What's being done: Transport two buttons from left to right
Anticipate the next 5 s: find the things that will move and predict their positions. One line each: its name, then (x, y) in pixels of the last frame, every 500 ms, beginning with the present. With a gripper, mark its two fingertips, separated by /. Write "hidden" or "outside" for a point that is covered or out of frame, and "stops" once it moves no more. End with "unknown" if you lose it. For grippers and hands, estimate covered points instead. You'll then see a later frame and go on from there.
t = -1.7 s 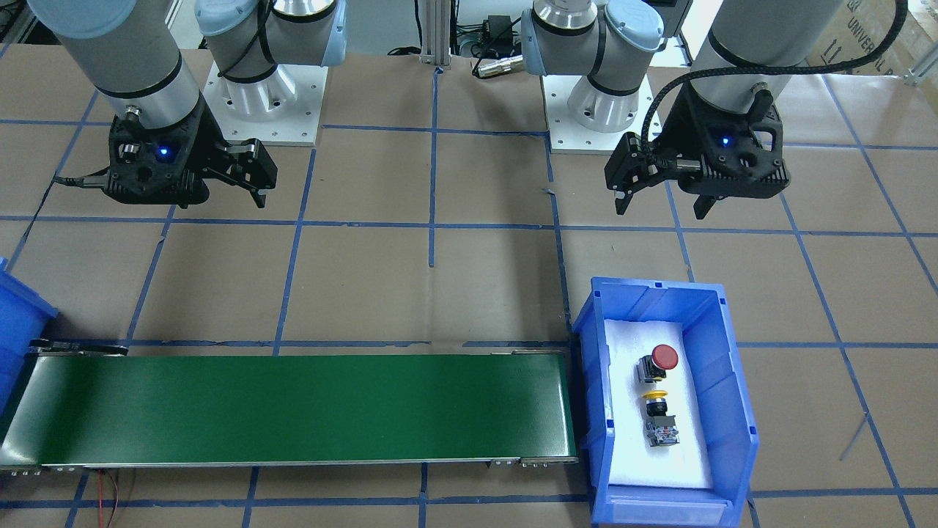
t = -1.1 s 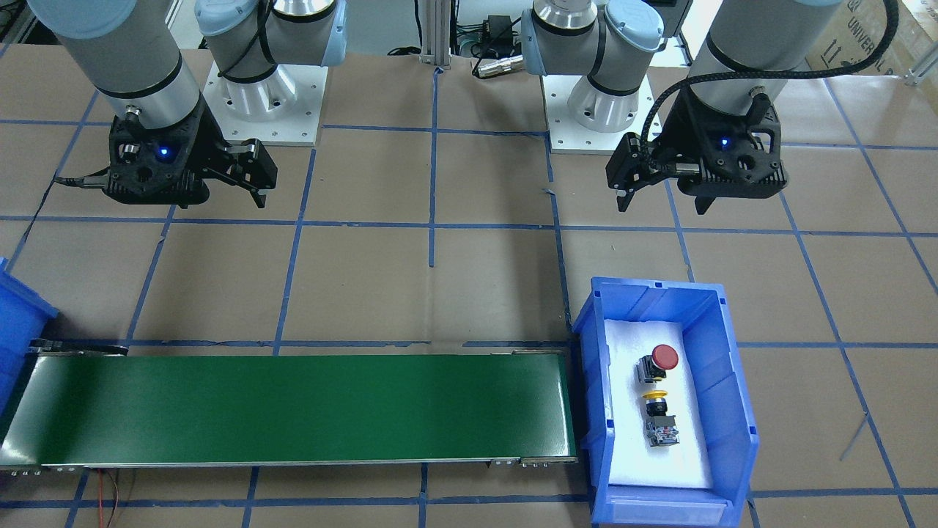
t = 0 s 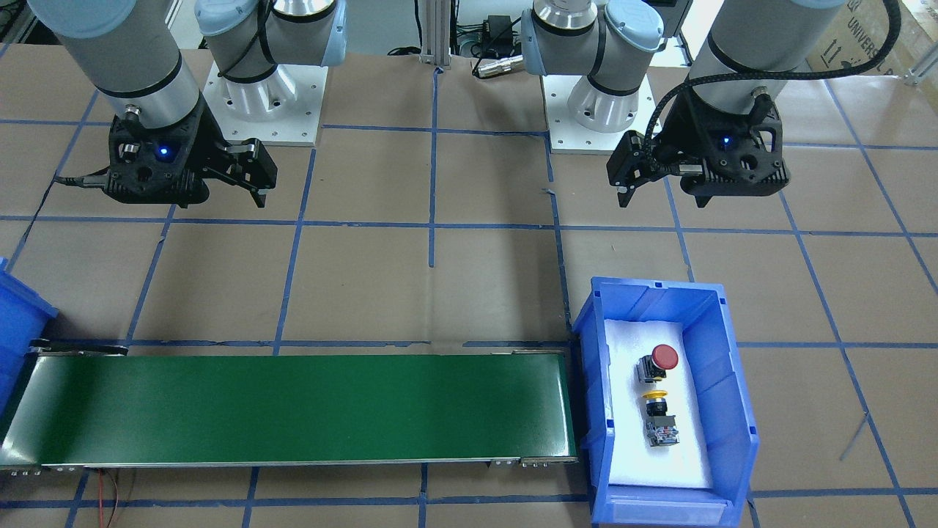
red push button: (658, 364) (658, 364) (658, 364) (658, 364) (658, 364) (658, 364) (658, 364) (658, 364) (641, 365) (613, 367) (585, 369)
robot's left gripper: (694, 203)/(624, 203) (681, 223)/(613, 221) (682, 306)/(618, 306) (699, 328)/(640, 332) (697, 350)/(639, 356) (688, 360)/(632, 365) (683, 356)/(629, 362) (672, 355)/(631, 359) (672, 364)/(648, 366) (669, 364)/(644, 366) (603, 361)/(575, 360)

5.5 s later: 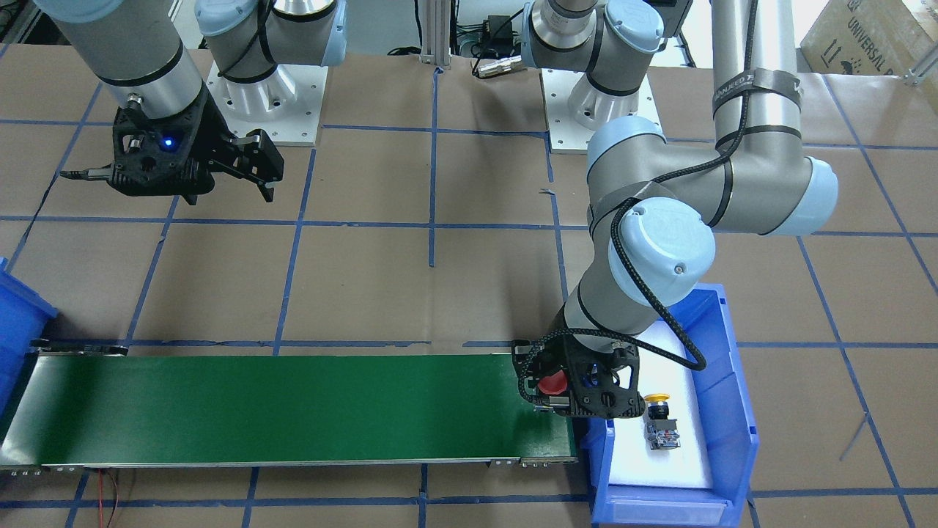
red push button: (551, 389) (546, 394) (540, 396) (534, 399) (521, 398) (507, 398) (495, 397) (489, 397) (478, 397) (466, 397) (455, 397)
robot's left gripper: (562, 381)/(535, 380) (555, 386)/(529, 387) (546, 388)/(521, 389) (554, 387)/(512, 392) (586, 371)/(523, 379) (641, 352)/(578, 364) (695, 373)/(633, 381) (702, 386)/(645, 393) (690, 394)/(637, 400) (686, 394)/(634, 401) (677, 400)/(627, 407)

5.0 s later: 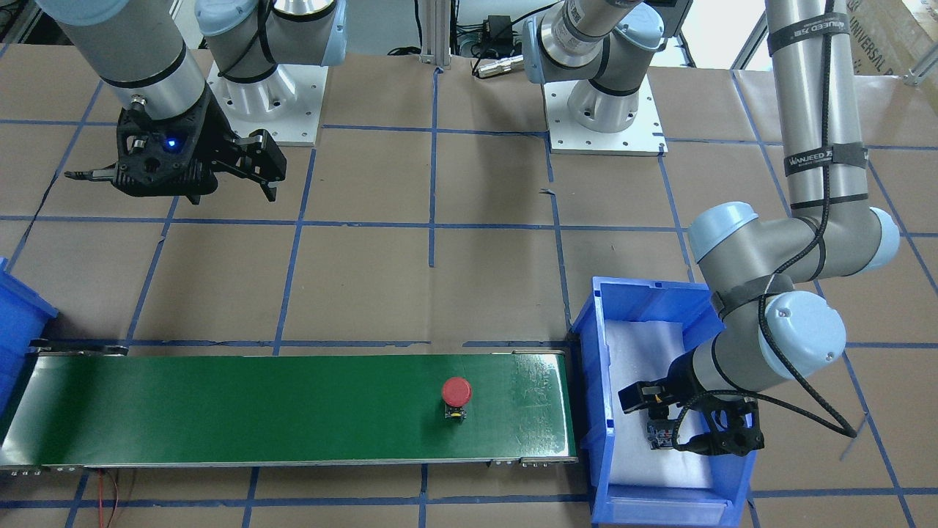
red push button: (456, 397) (446, 397) (436, 397) (427, 398) (417, 399) (407, 399) (398, 399) (388, 399) (380, 399) (373, 399) (363, 399)
yellow push button: (661, 422) (660, 422) (660, 422) (664, 412) (674, 389) (677, 356) (671, 310) (664, 264) (663, 254) (662, 248) (646, 247)
robot's left gripper: (678, 400)/(628, 406) (670, 405)/(626, 409) (662, 405)/(632, 407) (662, 407)/(641, 408) (677, 391)/(655, 392) (675, 347)/(650, 347) (657, 306)/(631, 305) (661, 256)/(634, 255) (663, 229)/(635, 228) (662, 227)/(634, 225) (632, 225)/(603, 222)
robot's right gripper: (271, 198)/(202, 200) (272, 197)/(202, 200) (272, 197)/(202, 199) (272, 197)/(202, 199) (271, 196)/(202, 197) (271, 195)/(202, 197) (270, 195)/(201, 197) (244, 195)/(170, 199) stops

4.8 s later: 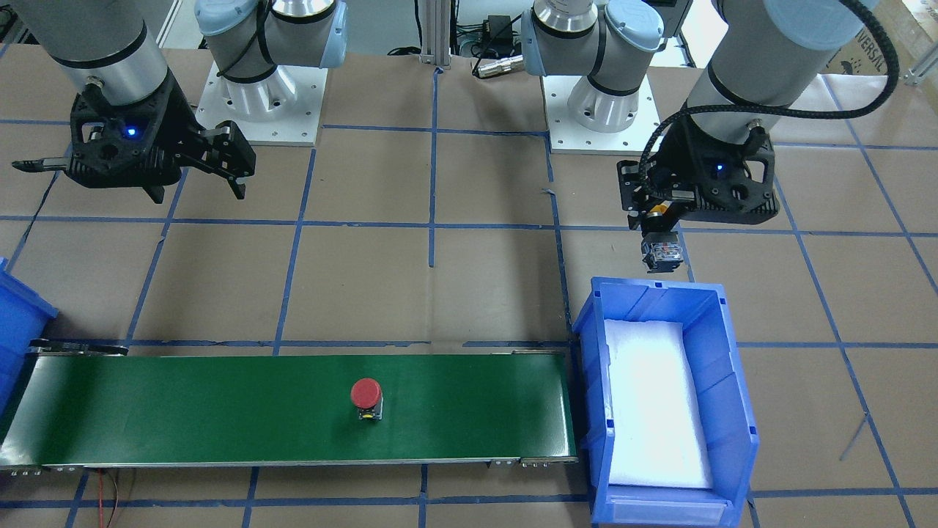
red push button: (368, 399) (354, 399) (345, 399) (337, 400) (328, 400) (317, 400) (306, 400) (296, 400) (285, 400) (276, 400) (262, 398)
yellow push button: (661, 243) (620, 253) (595, 280) (572, 309) (552, 336) (536, 357) (520, 378) (511, 392) (508, 397) (502, 396) (496, 395)
robot's left gripper: (649, 225)/(621, 223) (618, 242)/(587, 238) (598, 281)/(568, 276) (581, 315)/(553, 311) (546, 317)/(520, 314) (537, 338)/(511, 335) (524, 357)/(499, 354) (518, 375)/(494, 372) (517, 382)/(493, 380) (535, 378)/(480, 374) (569, 324)/(505, 319)
robot's right gripper: (240, 196)/(166, 199) (242, 196)/(168, 199) (244, 195)/(171, 198) (245, 195)/(172, 198) (239, 208)/(162, 209) (240, 260)/(162, 261) (277, 317)/(204, 318) (302, 360)/(235, 360) (306, 383)/(241, 383) (302, 404)/(235, 405) (274, 407)/(222, 407)

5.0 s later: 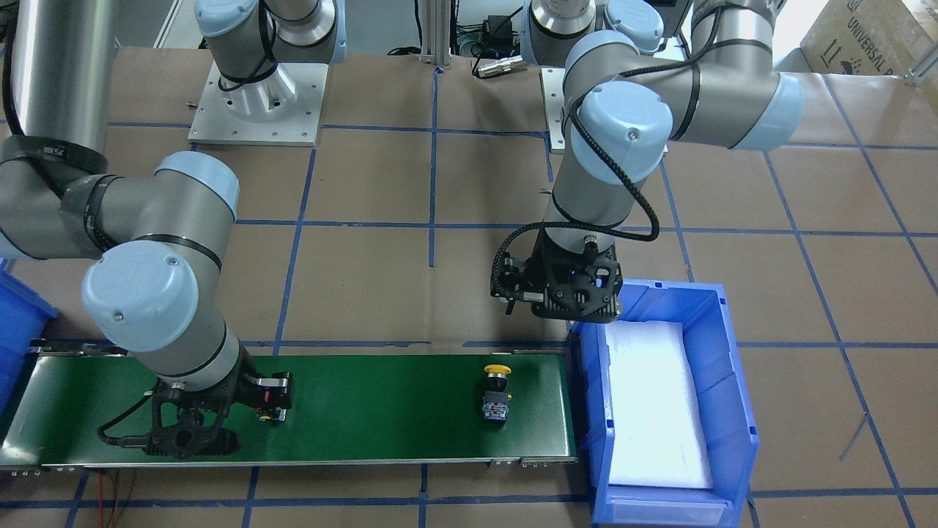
red push button: (267, 400) (205, 373) (143, 345) hidden hidden hidden hidden hidden hidden hidden hidden
yellow push button: (497, 395) (487, 395) (477, 395) (468, 395) (458, 395) (449, 395) (439, 395) (430, 395) (420, 395) (411, 395) (401, 396)
robot's left gripper: (564, 331)/(500, 325) (639, 223)/(574, 221) (644, 187)/(578, 183) (644, 175)/(577, 169) (665, 213)/(596, 211) (665, 215)/(597, 215) (667, 203)/(598, 203) (666, 200)/(597, 201) (665, 201)/(596, 201) (651, 189)/(582, 188) (653, 145)/(583, 141)
robot's right gripper: (279, 407)/(223, 407) (242, 399)/(215, 398) (174, 364)/(142, 363) outside outside outside outside outside outside outside outside

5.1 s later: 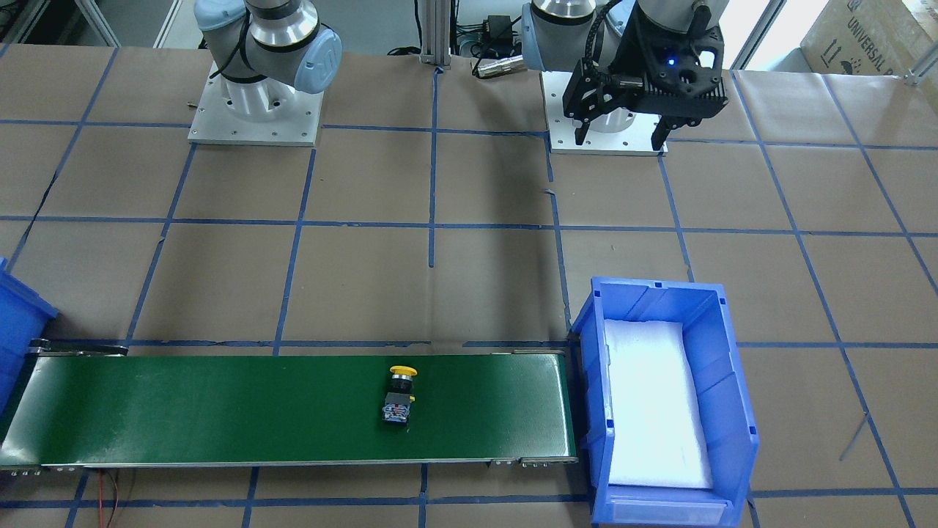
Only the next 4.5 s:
yellow push button: (399, 396) (389, 396) (379, 396) (369, 396) (359, 396) (348, 396) (338, 397) (328, 397) (317, 397) (306, 397)
robot's left gripper: (652, 146)/(582, 141) (663, 177)/(595, 173) (690, 173)/(625, 173) (689, 175)/(623, 175) (696, 170)/(627, 171) (692, 166)/(623, 166) (691, 163)/(622, 163) (687, 166)/(618, 166) stops
robot's right gripper: outside (108, 238)/(20, 233) (240, 222)/(159, 219) (270, 225)/(192, 223) (271, 226)/(194, 224) (274, 240)/(198, 239) (283, 311)/(211, 306) (292, 369)/(226, 359) (303, 398)/(241, 386) (313, 414)/(253, 402)

